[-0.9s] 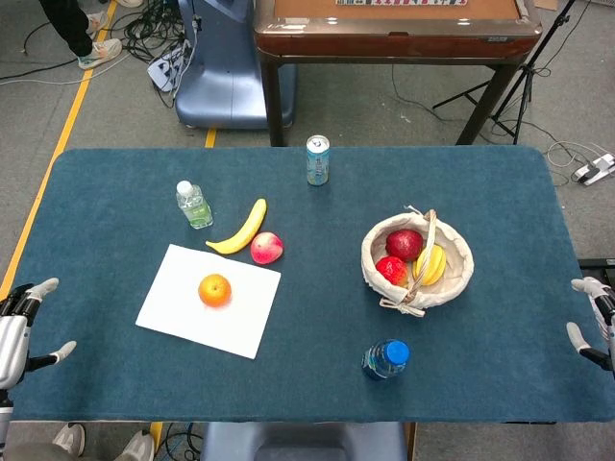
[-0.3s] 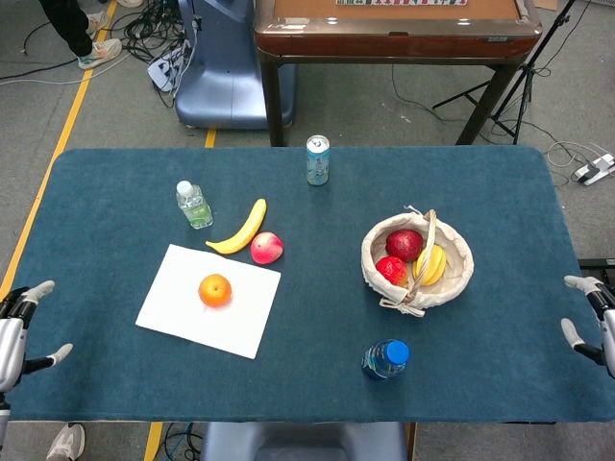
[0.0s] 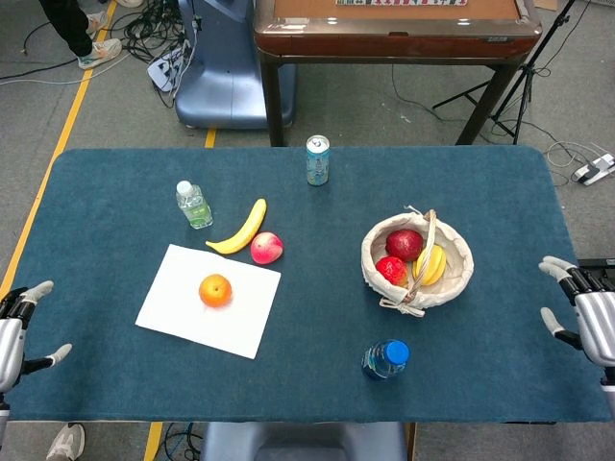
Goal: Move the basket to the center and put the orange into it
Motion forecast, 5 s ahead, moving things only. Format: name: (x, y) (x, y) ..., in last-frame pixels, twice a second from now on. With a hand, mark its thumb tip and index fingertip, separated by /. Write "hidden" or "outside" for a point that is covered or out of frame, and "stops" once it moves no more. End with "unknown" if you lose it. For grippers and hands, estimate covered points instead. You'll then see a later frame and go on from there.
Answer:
cloth-lined wicker basket: (417, 261) (417, 261) (417, 261) (418, 261) (419, 258) (417, 249) (369, 242) (328, 242) stops
dark red apple: (405, 245) (405, 245) (405, 245) (405, 245) (412, 242) (415, 234) (372, 229) (336, 231) stops
red-yellow pomegranate: (391, 272) (391, 272) (391, 272) (392, 271) (393, 264) (390, 254) (344, 244) (307, 243) stops
yellow starfruit: (430, 264) (430, 264) (430, 264) (430, 265) (433, 269) (432, 266) (383, 262) (341, 262) (336, 263) stops
left robot hand: (70, 347)/(52, 283) (65, 349)/(46, 285) (62, 351)/(42, 287) (63, 352)/(43, 288) (62, 352)/(41, 289) (59, 352)/(37, 290) (54, 354)/(31, 292) (48, 357)/(24, 296) (46, 357)/(22, 296) (57, 346)/(37, 283) (91, 324)/(83, 262)
right robot hand: (544, 310)/(540, 265) (474, 278)/(455, 217) (438, 272)/(407, 216) (423, 262)/(406, 230) (418, 260)/(408, 239) (400, 255)/(392, 232) (352, 248)/(342, 227) (309, 245)/(297, 227) (301, 242)/(273, 195) (336, 231)/(307, 175) (423, 252)/(404, 192)

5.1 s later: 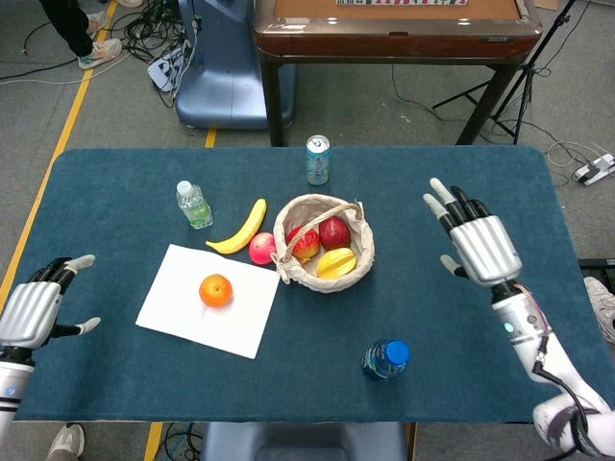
orange: (215, 290) (215, 290) (215, 290) (215, 290) (218, 285) (238, 286) (265, 284) (243, 247) (263, 228) (286, 230) (316, 246)
left robot hand: (99, 320)/(93, 257) (150, 311)/(160, 254) (191, 313)/(209, 262) (206, 310)/(222, 268) (213, 302)/(221, 266) (232, 306)/(240, 267) (258, 303)/(270, 265) (239, 266)/(245, 229) (259, 247)/(263, 208) (283, 247)/(286, 202) (277, 242)/(279, 181)
right robot hand: (443, 257)/(426, 197) (515, 291)/(515, 225) (541, 298)/(549, 230) (551, 300)/(560, 232) (556, 303)/(568, 235) (557, 304)/(570, 237) (562, 306)/(576, 238) (566, 307)/(579, 240) (564, 307)/(577, 240) (568, 308)/(581, 241) (570, 307)/(583, 240)

